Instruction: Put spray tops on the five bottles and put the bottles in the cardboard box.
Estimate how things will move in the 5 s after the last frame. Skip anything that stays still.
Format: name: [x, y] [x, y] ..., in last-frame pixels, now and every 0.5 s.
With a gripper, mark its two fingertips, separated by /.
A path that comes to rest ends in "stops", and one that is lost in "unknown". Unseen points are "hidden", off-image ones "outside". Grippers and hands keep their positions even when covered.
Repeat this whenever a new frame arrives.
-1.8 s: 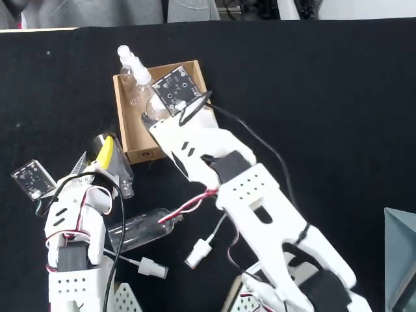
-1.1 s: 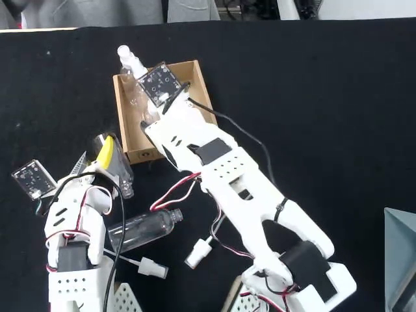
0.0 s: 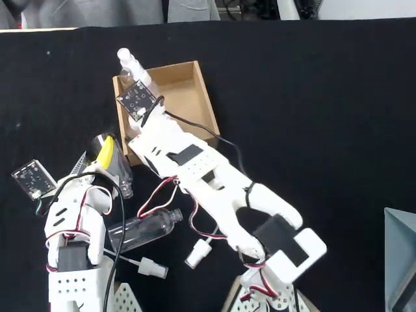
left gripper: [110, 136]/[86, 151] [110, 136]/[86, 151] [110, 136]/[86, 151] [110, 136]/[86, 151] [110, 136]/[86, 151] [110, 136]/[86, 151] [105, 136]/[82, 152] [92, 136]/[71, 153] [63, 138]/[44, 160] [44, 138]/[28, 163] [42, 136]/[27, 161]
right gripper: [125, 135]/[153, 123] [124, 135]/[151, 122] [124, 135]/[151, 122] [129, 138]/[159, 122] [134, 142]/[166, 122] [137, 142]/[170, 120] [143, 148]/[177, 123] [146, 158]/[180, 131] [131, 174]/[163, 146] [119, 187]/[149, 157] [112, 193]/[142, 163]

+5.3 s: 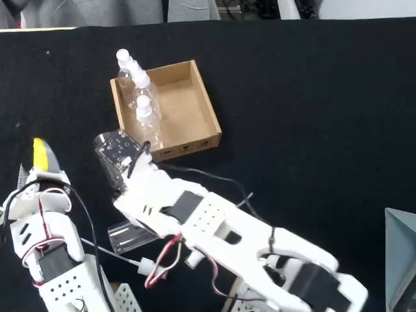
clear plastic bottle: [115, 164] [115, 164] [115, 164] [115, 164] [116, 165] [119, 168] [125, 174] [138, 187] [150, 201] [160, 209] [171, 205]
right gripper: [113, 193]/[143, 166] [108, 186]/[139, 163] [105, 182]/[136, 162] [105, 181]/[136, 163] [106, 181]/[135, 164] [110, 181]/[136, 165] [116, 184]/[139, 168] [127, 196]/[150, 180] [139, 208]/[162, 191] [149, 217]/[172, 199] [158, 211]/[184, 198]

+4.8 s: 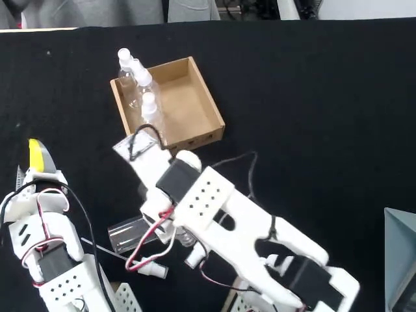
clear plastic bottle: [165, 211] [177, 199] [215, 165] [237, 156] [236, 163] [232, 172] [235, 177] [235, 178] stops
right gripper: [154, 220]/[177, 202] [163, 201]/[191, 194] [201, 162]/[230, 167] [225, 148]/[249, 165] [225, 154]/[248, 173] [220, 164]/[244, 181] [225, 168]/[246, 189] [226, 175]/[245, 182] [226, 183]/[245, 176] [227, 191]/[245, 169] [234, 196]/[240, 168]

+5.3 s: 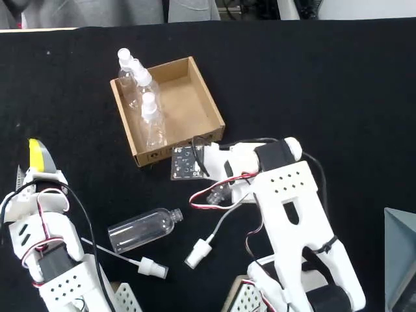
clear plastic bottle: [235, 181] [235, 184] [234, 184] [233, 184] [232, 184] [232, 186] [232, 188] [231, 189] [229, 188] [224, 195] [225, 182]
white spray top with tube: [207, 243] [207, 243] [207, 243] [207, 243] [208, 244] [210, 249] [212, 255] [214, 259] stops
right gripper: [237, 197]/[237, 168] [237, 200]/[237, 170] [235, 199]/[237, 170] [233, 198]/[237, 170] [231, 198]/[237, 170] [230, 200]/[238, 173] [229, 202]/[239, 175] [227, 203]/[240, 177] [222, 201]/[240, 178] [215, 206]/[236, 186] [212, 190]/[236, 171]

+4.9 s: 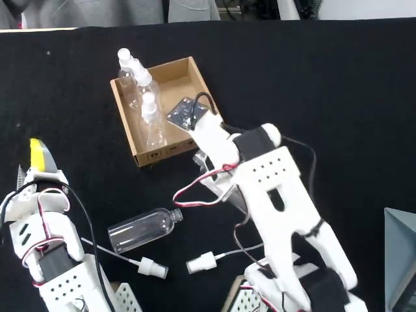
clear plastic bottle: [226, 184] [222, 174] [233, 164] [246, 153] [248, 154] [250, 154] [255, 152] [258, 151] stops
left gripper: [32, 138]/[20, 164] [32, 138]/[20, 164] [34, 138]/[21, 162] [51, 134]/[34, 157] [78, 141]/[56, 160] [108, 152]/[82, 162] [140, 174]/[111, 170] [149, 203]/[125, 189] [148, 237]/[132, 216] [145, 262]/[136, 235] [144, 269]/[139, 240]
right gripper: [214, 193]/[237, 174] [205, 177]/[232, 161] [212, 159]/[244, 150] [226, 146]/[261, 143] [227, 144]/[264, 141] [229, 142]/[267, 140] [235, 140]/[273, 139] [237, 138]/[276, 138] stops

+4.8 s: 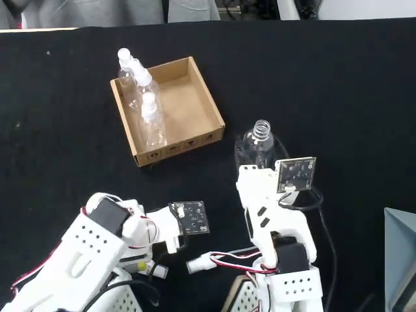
white spray top with tube: [142, 263] [142, 263] [142, 263] [142, 262] [142, 260] [141, 258] hidden hidden [156, 203] [161, 187] [140, 162]
left gripper: [142, 268]/[137, 239] [146, 270]/[142, 242] [151, 273]/[147, 245] [151, 272]/[149, 248] [151, 269]/[149, 251] [150, 267]/[150, 254] [155, 249]/[152, 238] [160, 232]/[154, 221] [171, 202]/[159, 195] [183, 167]/[169, 164] [152, 146]/[136, 147]

